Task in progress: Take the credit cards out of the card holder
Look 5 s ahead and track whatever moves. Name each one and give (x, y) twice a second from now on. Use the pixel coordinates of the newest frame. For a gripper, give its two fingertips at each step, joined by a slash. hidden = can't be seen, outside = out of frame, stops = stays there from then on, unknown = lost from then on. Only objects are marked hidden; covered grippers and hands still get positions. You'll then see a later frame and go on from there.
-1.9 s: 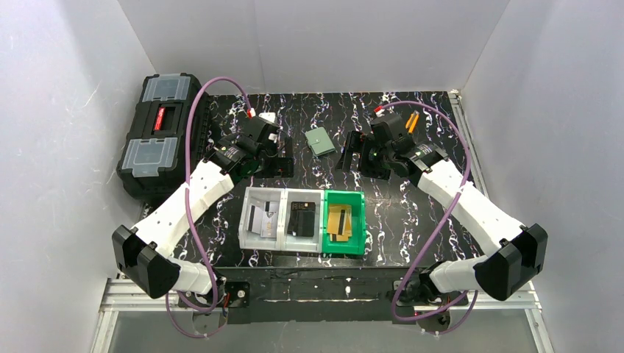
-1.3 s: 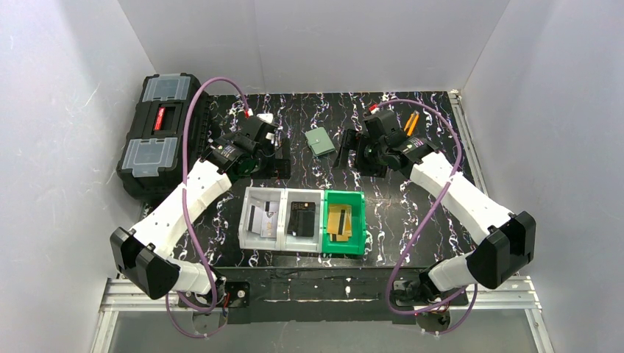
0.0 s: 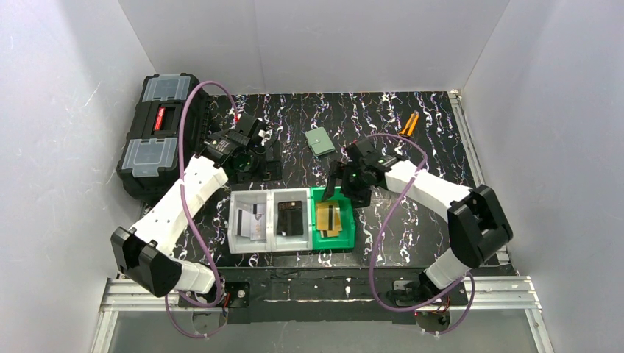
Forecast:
green card holder: (320, 141) (320, 141) (320, 141) (320, 141) (320, 141) (320, 142) (321, 151) (323, 173) (330, 208) stops
white and green three-bin tray: (292, 220) (250, 225) (217, 226) (205, 225) stops
robot's left gripper: (248, 179)/(278, 178) (241, 174)/(272, 170) (234, 169)/(264, 164) (229, 161)/(260, 155) (234, 161)/(264, 153) (237, 169)/(267, 161) (240, 174)/(269, 165) (250, 190)/(278, 183) (292, 211)/(314, 210) (307, 208)/(325, 209) (312, 208)/(328, 209)
robot's right gripper: (322, 199)/(346, 207) (277, 210)/(302, 216) (241, 201)/(265, 205) (241, 182)/(263, 187) (296, 124)/(320, 128) (307, 138)/(329, 139) (312, 147)/(326, 147) (325, 179)/(328, 179) (329, 216)/(348, 220) (332, 217)/(345, 222) (332, 219)/(336, 221)

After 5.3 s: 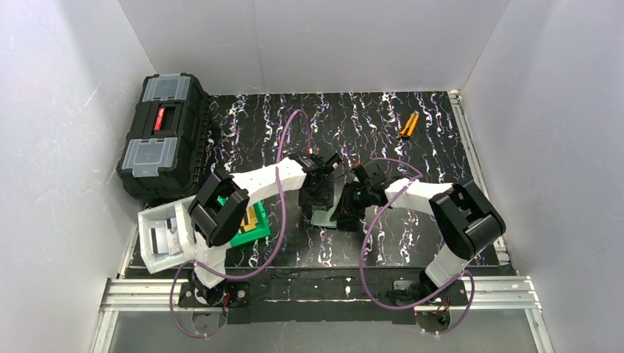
robot's left gripper: (314, 207)/(327, 208) (316, 208)/(326, 209) (315, 206)/(321, 207) (312, 204)/(319, 206) (312, 203)/(312, 203) (307, 196)/(307, 196) (306, 200)/(316, 202) (309, 206)/(318, 209) (309, 204)/(312, 205) (307, 202)/(307, 202) (324, 191)/(324, 191)
robot's right gripper: (331, 219)/(336, 221) (332, 219)/(335, 221) (331, 218)/(334, 220) (329, 217)/(332, 219) (329, 218)/(332, 219) (327, 213)/(341, 219) (337, 215)/(352, 220) (338, 216)/(352, 220) (340, 217)/(352, 221) (342, 217)/(354, 222) (345, 213)/(361, 218)

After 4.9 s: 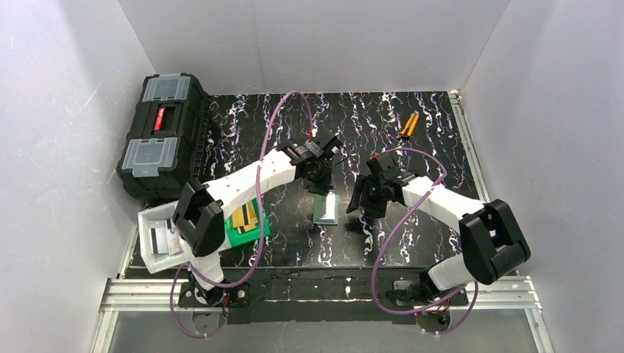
robot's left gripper: (326, 192)/(326, 192) (298, 198)/(298, 198) (293, 210)/(293, 210) (304, 211)/(304, 211) (303, 211)/(303, 211) (300, 210)/(303, 211) (302, 198)/(307, 198) (321, 196)/(323, 196) (317, 205)/(318, 204) (310, 210)/(310, 210) (306, 209)/(307, 209)
robot's right gripper: (347, 210)/(363, 216) (347, 212)/(363, 218) (347, 213)/(363, 219) (348, 210)/(360, 214) (343, 205)/(350, 208) (327, 204)/(334, 207) (322, 209)/(330, 212) (323, 207)/(330, 210) (327, 204)/(334, 207) (331, 205)/(338, 208) (339, 206)/(346, 208)

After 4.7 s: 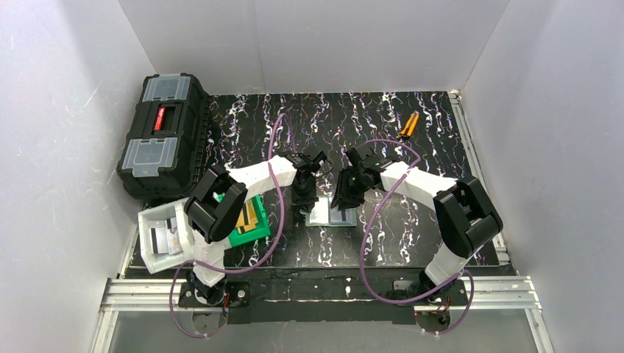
robot's left gripper: (310, 210)/(310, 210) (306, 208)/(307, 208) (310, 190)/(314, 190) (326, 197)/(331, 197) (323, 206)/(328, 206) (326, 206)/(330, 205) (327, 205)/(328, 205) (327, 205)/(327, 205) (323, 206)/(323, 206) (322, 205)/(322, 205) (326, 203)/(328, 202)
robot's right gripper: (331, 205)/(338, 208) (340, 206)/(347, 208) (341, 206)/(349, 207) (342, 208)/(349, 210) (344, 213)/(348, 214) stops

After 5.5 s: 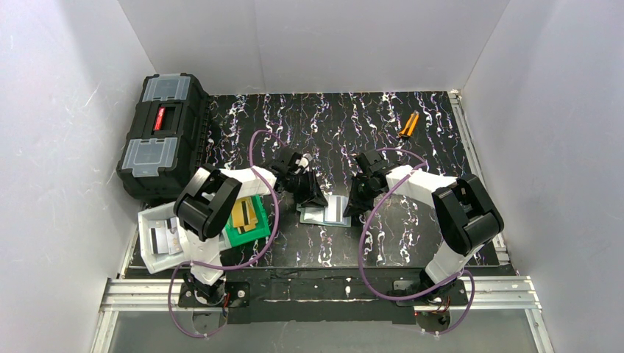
silver credit card with black stripe: (334, 209) (334, 209) (333, 209) (327, 208) (320, 208) (312, 208) (300, 195) (270, 182) (213, 170) hidden hidden
robot's left gripper: (324, 204)/(327, 203) (325, 205)/(328, 204) (327, 204)/(327, 204) (323, 204)/(323, 204) (317, 203)/(317, 203) (308, 204)/(308, 204) (302, 199)/(302, 199) (297, 185)/(297, 185) (253, 179)/(253, 179) (181, 205)/(181, 205) (161, 222)/(161, 222)
robot's right gripper: (345, 215)/(345, 215) (345, 215)/(345, 215) (345, 215)/(345, 215) (346, 215)/(346, 215) (347, 216)/(347, 216) (347, 216)/(347, 216) (346, 216)/(346, 216) (339, 204)/(357, 210) (332, 193)/(355, 201) (331, 197)/(353, 204) (330, 209)/(353, 214)

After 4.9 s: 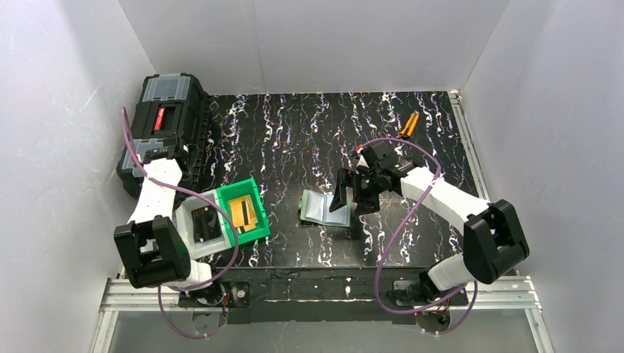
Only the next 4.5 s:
robot's left gripper: (156, 222)/(156, 222) (149, 222)/(171, 212) (222, 189)/(244, 184) (312, 194)/(329, 196) (326, 207)/(341, 212) (329, 210)/(340, 214) (333, 211)/(333, 211) (327, 213)/(327, 213) stops
robot's right gripper: (330, 209)/(353, 214) (331, 209)/(354, 213) (334, 208)/(356, 214) (353, 206)/(370, 213) (365, 205)/(380, 214) (364, 206)/(379, 215) (362, 208)/(376, 217) (344, 208)/(356, 213) (337, 211)/(348, 215) (338, 213)/(342, 214)

